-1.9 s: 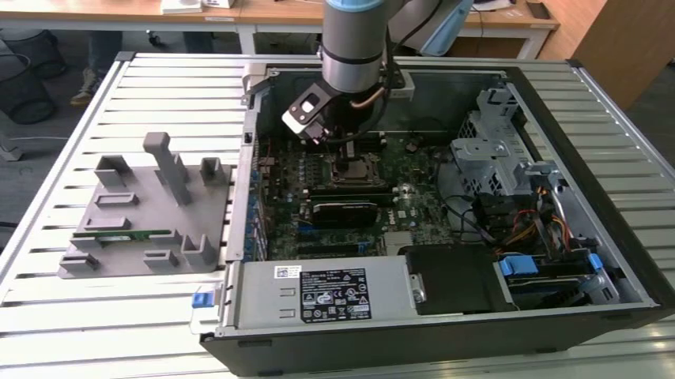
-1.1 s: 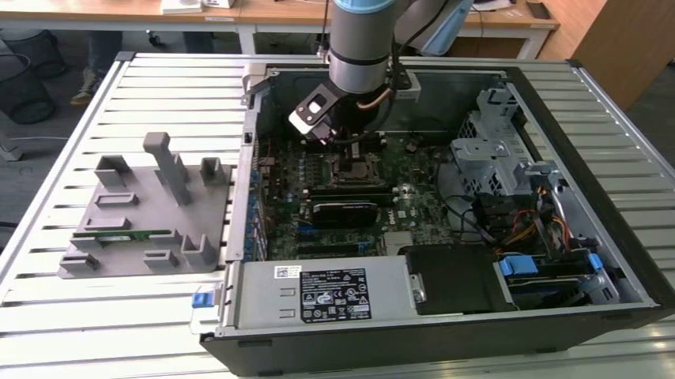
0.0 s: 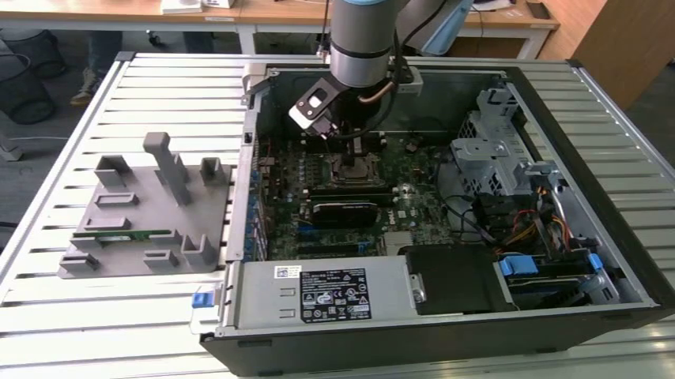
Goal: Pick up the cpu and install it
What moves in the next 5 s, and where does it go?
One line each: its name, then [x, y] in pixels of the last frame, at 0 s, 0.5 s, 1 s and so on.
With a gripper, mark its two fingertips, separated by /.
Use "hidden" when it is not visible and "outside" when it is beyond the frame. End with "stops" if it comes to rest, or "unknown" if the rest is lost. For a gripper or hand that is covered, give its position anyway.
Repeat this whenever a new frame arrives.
gripper: [346, 167]/[346, 167] [341, 168]/[341, 168] [340, 171]/[340, 170] [340, 172]/[340, 172] [344, 173]/[344, 172] [345, 170]/[345, 170] [346, 167]/[346, 167] [353, 167]/[353, 167] [358, 167]/[358, 167] stops

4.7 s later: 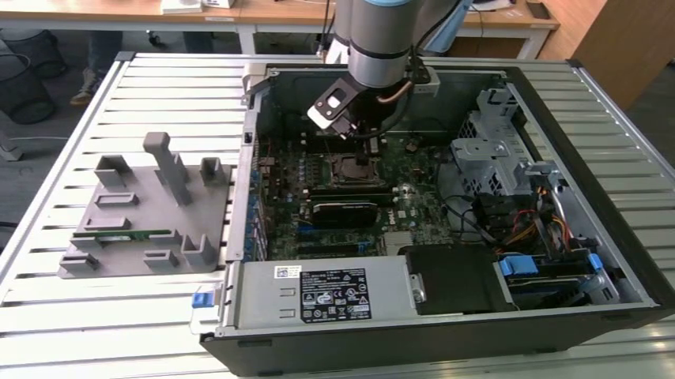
gripper: [360, 167]/[360, 167] [361, 164]/[361, 164] [362, 158]/[362, 158] [363, 151]/[363, 150] [364, 142]/[364, 141] stops

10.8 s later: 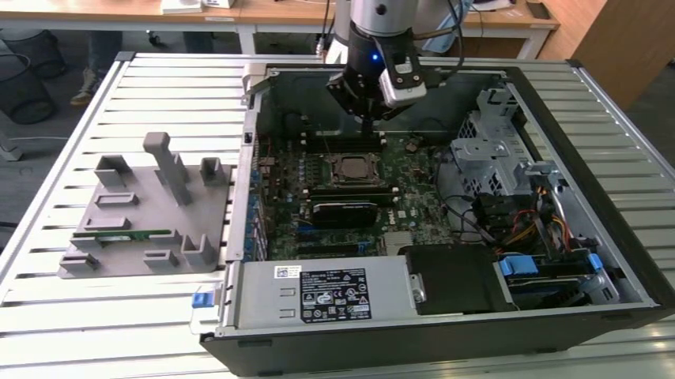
gripper: [366, 137]/[365, 137] [365, 137]/[365, 137] [365, 137]/[365, 137] [365, 137]/[365, 137] [363, 138]/[362, 138] [349, 138]/[348, 138] [338, 139]/[337, 139] [332, 139]/[332, 139] [325, 141]/[325, 141] [319, 142]/[319, 142] [316, 143]/[315, 143]

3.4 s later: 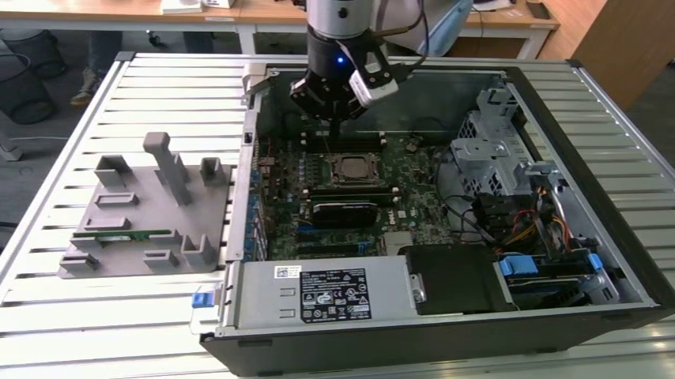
thin metal socket lever: [326, 144] [326, 144] [326, 144] [326, 144] [326, 144] [327, 144] [328, 143] [329, 143] [332, 143] [339, 144] [346, 146]
gripper: [333, 139]/[333, 139] [327, 140]/[326, 140] [320, 141]/[320, 141] [316, 143]/[316, 143] [315, 141]/[315, 141] [314, 139]/[314, 139] [314, 135]/[313, 135] [316, 135]/[316, 135] [328, 134]/[328, 134] [337, 134]/[337, 134] [338, 134]/[337, 134]

